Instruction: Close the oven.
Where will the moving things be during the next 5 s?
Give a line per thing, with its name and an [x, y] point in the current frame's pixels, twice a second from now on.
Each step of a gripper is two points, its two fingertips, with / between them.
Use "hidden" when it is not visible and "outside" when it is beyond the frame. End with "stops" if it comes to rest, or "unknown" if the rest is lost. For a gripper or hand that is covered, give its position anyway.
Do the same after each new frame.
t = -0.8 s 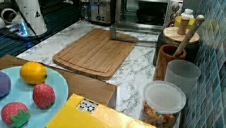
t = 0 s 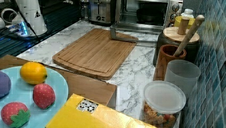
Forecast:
toaster oven glass door: [137, 33] [137, 33] [137, 33] [137, 33] [137, 33] [137, 33] [137, 33] [137, 33] [137, 33] [137, 33] [138, 28]
robot gripper: outside outside [132, 8]/[134, 9] [133, 21]/[136, 21] [135, 33]/[137, 34] [127, 41]/[129, 42] [127, 41]/[129, 42] [129, 38]/[131, 39] [130, 37]/[133, 37] [130, 36]/[133, 37] outside

